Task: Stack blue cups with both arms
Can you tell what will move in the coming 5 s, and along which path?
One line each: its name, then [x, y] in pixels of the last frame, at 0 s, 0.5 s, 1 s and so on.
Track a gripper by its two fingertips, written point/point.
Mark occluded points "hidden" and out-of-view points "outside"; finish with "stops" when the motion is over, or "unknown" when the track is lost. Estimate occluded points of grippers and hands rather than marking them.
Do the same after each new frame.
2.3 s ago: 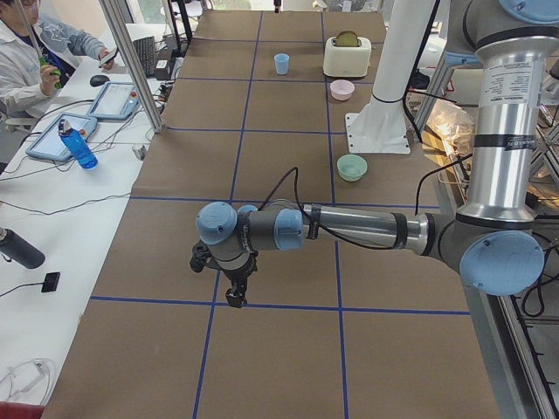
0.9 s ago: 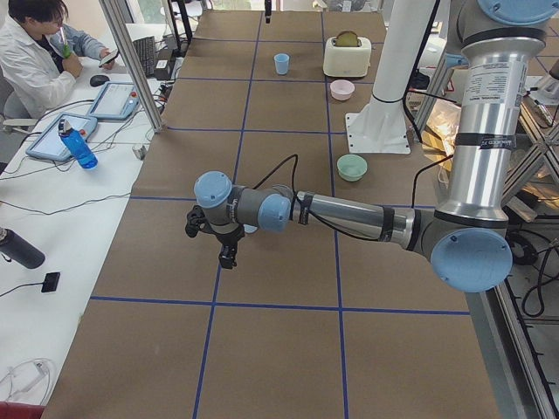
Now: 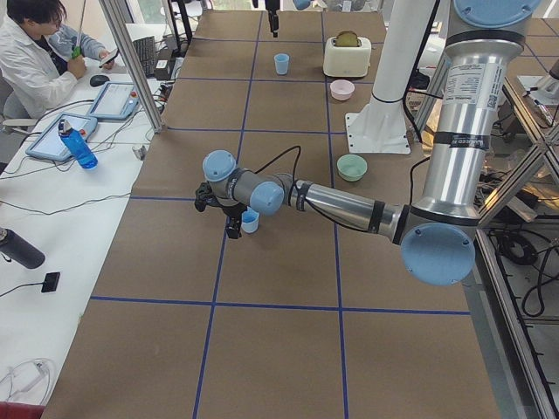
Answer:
light blue cup: [249, 219] [249, 219] [249, 219] [249, 219] [249, 219] [249, 215] [250, 194] [252, 165] [262, 142] [269, 132] [272, 128]
robot's left gripper: [238, 235]/[244, 212] [244, 231]/[250, 208] [245, 229]/[249, 209] [245, 232]/[249, 214] [248, 232]/[252, 218] [250, 223]/[250, 223] [247, 202]/[247, 202] [256, 170]/[256, 170] [266, 147]/[266, 146] [273, 135]/[273, 135] [276, 132]/[276, 132]
robot's right gripper: [275, 37]/[272, 32] [275, 41]/[272, 34] [276, 42]/[272, 34] [277, 45]/[273, 37] [277, 46]/[274, 39] [277, 46]/[274, 39] [278, 46]/[274, 39] [280, 49]/[276, 41] [281, 51]/[277, 43] [284, 54]/[280, 47] [283, 56]/[279, 49]

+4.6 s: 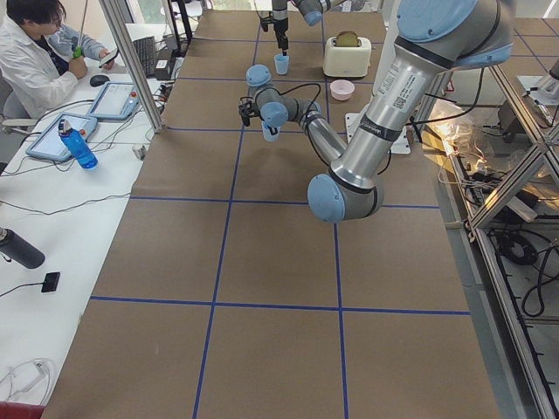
light blue cup: [270, 130] [273, 128] [275, 125] [277, 123] [277, 121] [277, 119] [275, 119] [273, 121] [271, 122] stops
light blue cup: [281, 64] [281, 64] [281, 64] [281, 64] [280, 63] [279, 63] [274, 60] [267, 57] [261, 55] [259, 57] [258, 62]
robot's left gripper: [274, 134]/[273, 134] [277, 132]/[277, 132] [279, 129]/[279, 129] [282, 125]/[282, 125] [282, 124]/[282, 123] [281, 121]/[281, 121] [278, 123]/[278, 122] [276, 123]/[276, 122] [273, 126]/[273, 125] [273, 126]/[273, 126] [273, 125]/[272, 121]
robot's right gripper: [284, 55]/[280, 48] [283, 56]/[279, 49] [281, 58]/[278, 52] [280, 58]/[278, 54] [280, 58]/[278, 55] [278, 58]/[278, 58] [273, 54]/[273, 54] [263, 49]/[263, 49] [259, 48]/[259, 48] [257, 52]/[257, 51] [257, 54]/[257, 54]

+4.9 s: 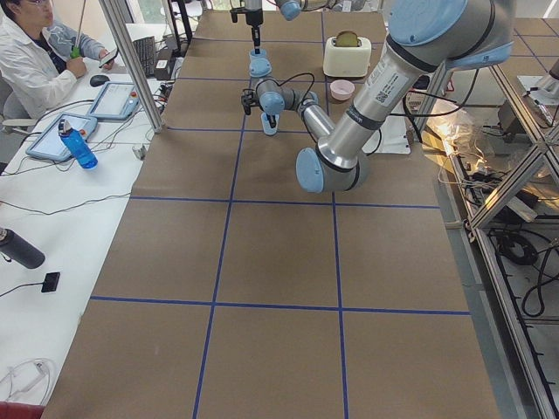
light blue cup: [258, 59] [259, 69] [260, 79] [264, 89] [270, 100] [271, 106] [269, 110] [269, 114] [269, 120] stops
robot's left gripper: [273, 125]/[273, 125] [268, 123]/[265, 113] [256, 134]/[255, 123] [241, 153]/[243, 141] [235, 165]/[239, 154] [235, 167]/[239, 156] [235, 167]/[239, 156] [235, 168]/[239, 156] [235, 168]/[239, 156] [229, 169]/[234, 157] [213, 184]/[221, 171]
robot's right gripper: [257, 53]/[257, 53] [258, 58]/[258, 58] [260, 70]/[260, 70] [263, 85]/[263, 85] [269, 94]/[269, 93] [270, 98]/[270, 98] [267, 102]/[267, 102] [267, 103]/[266, 102] [264, 102]/[263, 97] [255, 90]/[254, 81] [242, 58]/[243, 50]

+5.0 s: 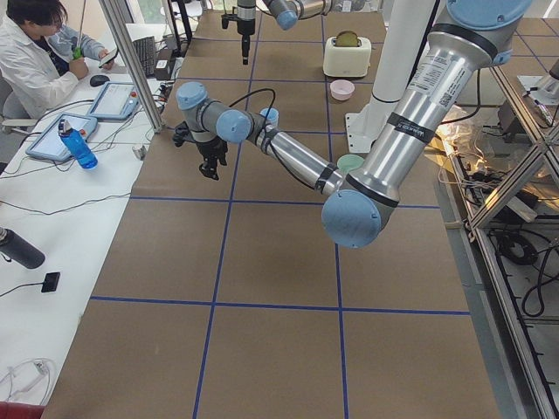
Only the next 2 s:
robot's left gripper: [213, 184]/[221, 171] [201, 212]/[213, 193] [213, 247]/[227, 222] [237, 263]/[248, 236] [239, 265]/[250, 237]
robot's right gripper: [242, 58]/[243, 50] [240, 35]/[241, 26] [253, 13]/[254, 5] [269, 3]/outside [275, 2]/outside

